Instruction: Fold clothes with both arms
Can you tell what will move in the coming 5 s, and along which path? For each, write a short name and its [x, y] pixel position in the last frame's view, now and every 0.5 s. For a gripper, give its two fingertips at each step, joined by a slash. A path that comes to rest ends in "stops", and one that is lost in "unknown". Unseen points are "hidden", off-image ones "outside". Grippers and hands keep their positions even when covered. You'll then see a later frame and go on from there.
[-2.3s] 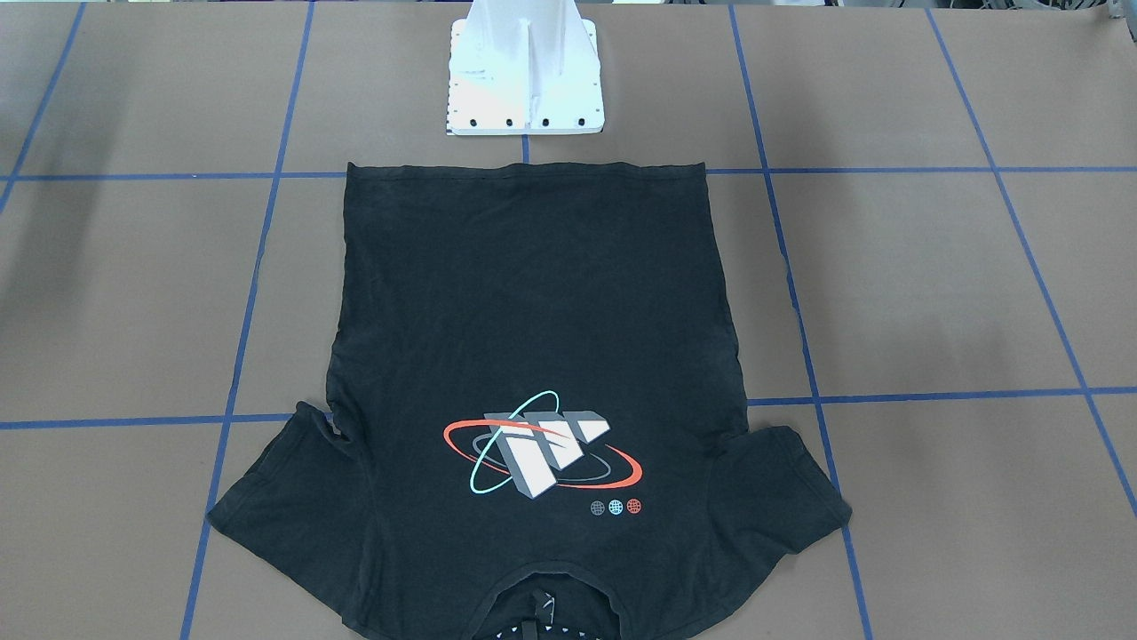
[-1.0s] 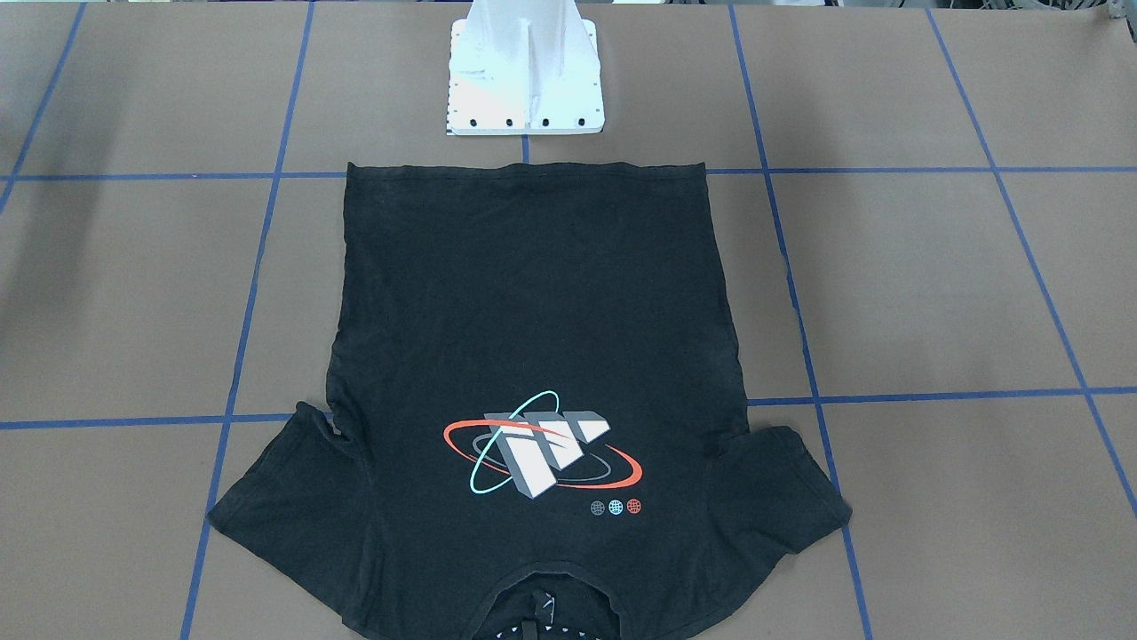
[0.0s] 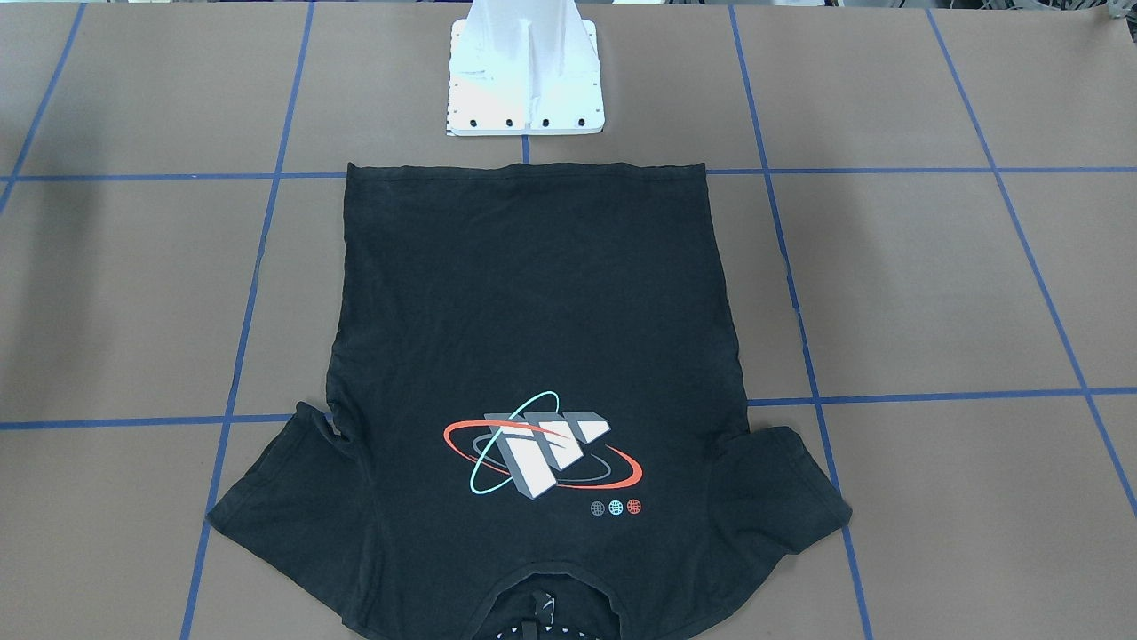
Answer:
robot's left gripper: outside outside [1110, 383]/[1031, 357] [1080, 405]/[1003, 377] stops
robot's right gripper: outside outside [38, 388]/outside [167, 464]/[91, 481] [222, 489]/[153, 500] [243, 508]/[182, 515] [246, 510]/[196, 516] [240, 514]/[211, 517] [229, 518]/[219, 519] [232, 524]/[230, 524] [313, 523]/[311, 523]

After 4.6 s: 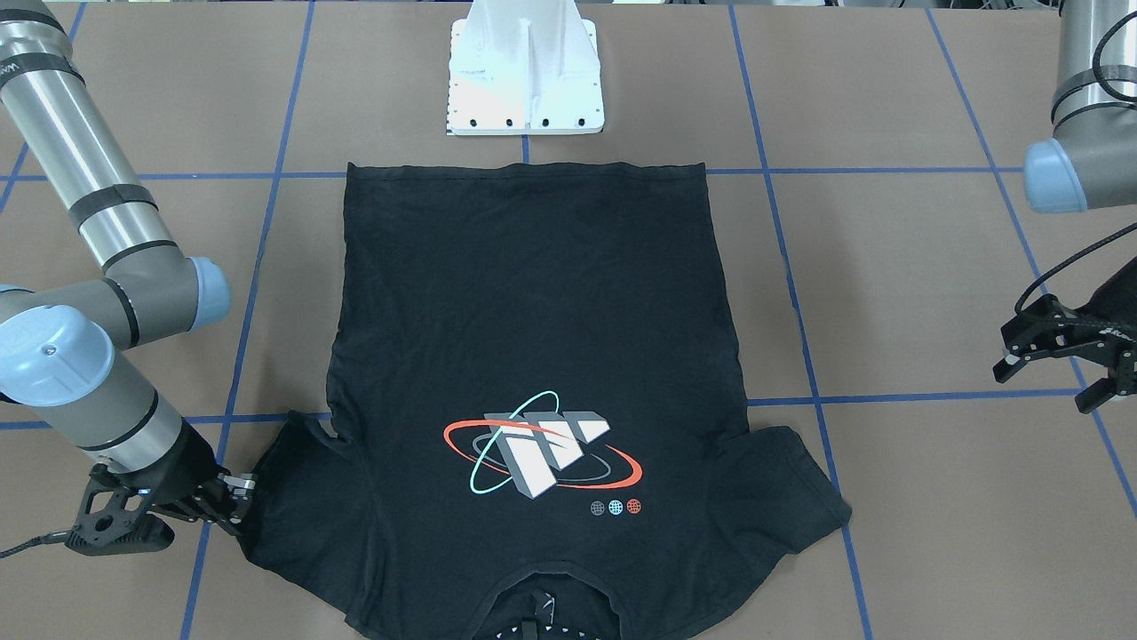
robot's left gripper: [1076, 406]/[999, 378] [1075, 406]/[998, 377] [1075, 406]/[998, 378] [1073, 407]/[997, 378] [1071, 437]/[994, 414] [1008, 493]/[938, 484] [908, 509]/[843, 510] [891, 519]/[827, 519] [872, 524]/[831, 523] [862, 522]/[835, 521] [858, 519]/[834, 519]
robot's right gripper: [244, 527]/[242, 527] [342, 518]/[340, 518] [434, 494]/[433, 493] [456, 482]/[455, 482] [458, 478]/[415, 475] [367, 451]/[287, 456] [259, 442]/[174, 456] stops

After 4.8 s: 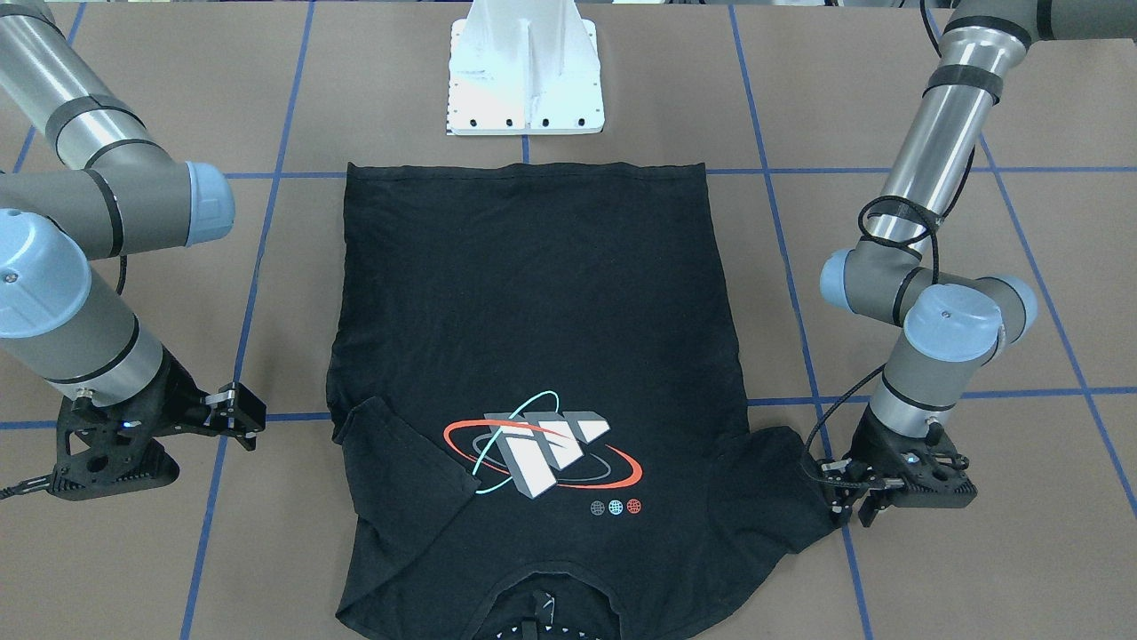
robot's left gripper: [862, 521]/[835, 521] [849, 518]/[841, 518] [846, 520]/[845, 520] [814, 517]/[814, 517] [700, 505]/[699, 506] [665, 516]/[664, 516] [677, 507]/[650, 515] [742, 423]/[679, 423] [802, 315]/[739, 306] [801, 232]/[745, 219] [763, 183]/[715, 170]
robot's right gripper: [251, 443]/[167, 457] [253, 443]/[168, 457] [255, 443]/[170, 458] [257, 443]/[172, 457] [260, 441]/[175, 456] [263, 440]/[180, 454] [264, 439]/[181, 454] [291, 417]/[209, 428] [319, 307]/[247, 314] [329, 197]/[265, 199] [349, 149]/[289, 149]

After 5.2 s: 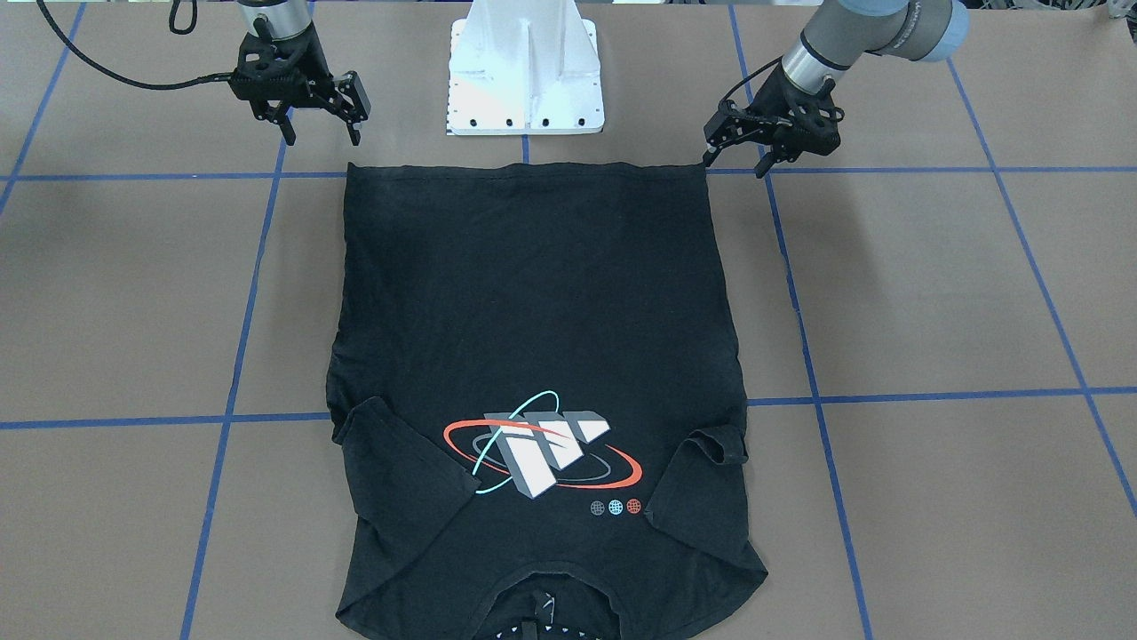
robot's left gripper: [754, 177]/[706, 166] [729, 177]/[688, 169] [714, 179]/[684, 173] [707, 178]/[687, 174] [699, 175]/[692, 174] [695, 173]/[694, 173] [693, 170]/[692, 170] [689, 165]/[687, 165] stops
robot's right gripper: [355, 144]/[295, 145] [359, 144]/[300, 144] [360, 144]/[301, 144] [360, 144]/[302, 144] [360, 144]/[301, 144] [360, 152]/[301, 152] [365, 167]/[309, 168] [364, 171]/[322, 172] [365, 169]/[329, 171] [365, 170]/[334, 171] [360, 172]/[350, 172]

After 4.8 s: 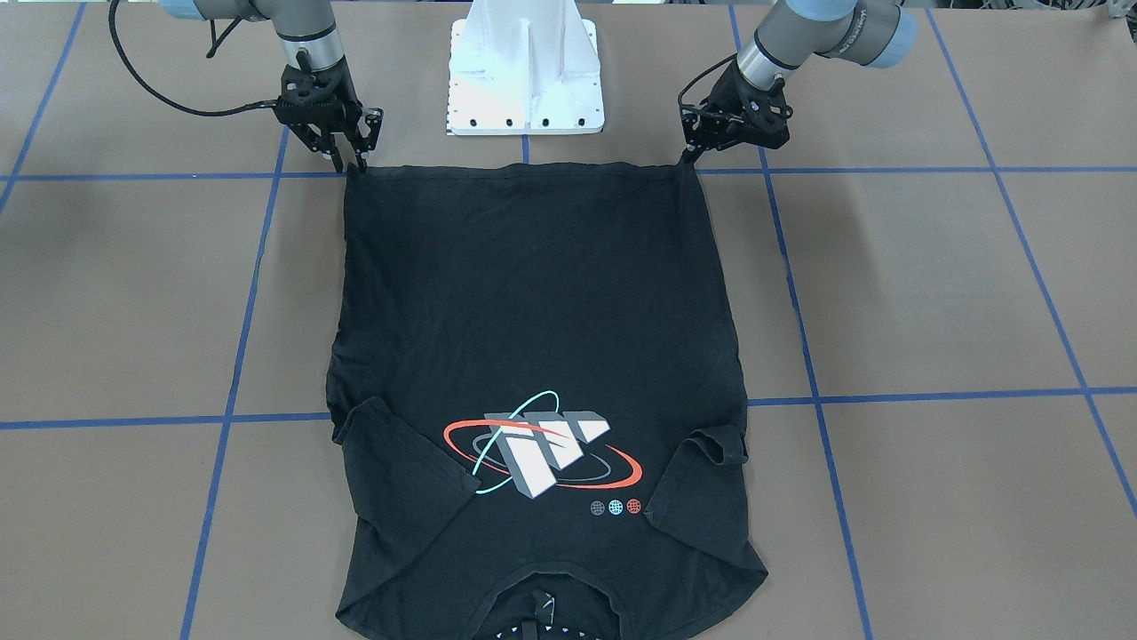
black printed T-shirt: [542, 407] [542, 407] [542, 407] [544, 396] [547, 380] [548, 343] [544, 275] [542, 246] [543, 285] [543, 324] [544, 347]
robot's left gripper: [686, 163]/[685, 162] [686, 163]/[685, 162] [685, 162]/[684, 162] [684, 162]/[683, 162] [679, 131]/[678, 130] [691, 54]/[690, 53] [704, 12]/[703, 11] [710, 14]/[708, 13] [715, 124]/[714, 124] [759, 200]/[758, 200] [765, 276]/[764, 275]
robot's right gripper: [363, 172]/[342, 172] [361, 172]/[350, 173] [360, 174]/[346, 175] [355, 175]/[354, 175] [358, 163]/[358, 163] [349, 98]/[348, 98] outside [354, 0]/[353, 1] [358, 134]/[358, 134] [347, 222]/[346, 222] [317, 280]/[316, 280]

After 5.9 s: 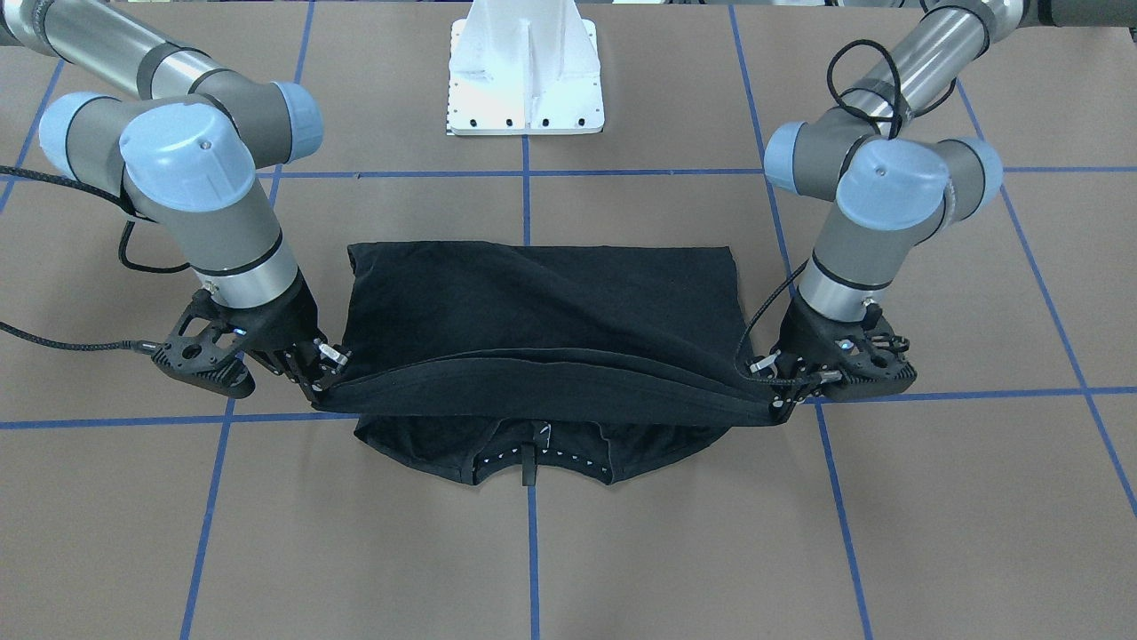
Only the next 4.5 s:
robot's left gripper: [779, 413]/[778, 413] [764, 427]/[762, 427] [765, 426]/[764, 426] [773, 429]/[771, 429] [787, 430]/[758, 429] [812, 383]/[749, 374] [810, 311]/[752, 293] [747, 271]/[697, 253] [739, 274]/[694, 260] [724, 274]/[701, 267]
robot's right gripper: [322, 394]/[322, 394] [325, 419]/[324, 419] [323, 423]/[323, 423] [315, 426]/[314, 426] [319, 427]/[311, 425] [334, 426]/[279, 418] [332, 417]/[261, 410] stops

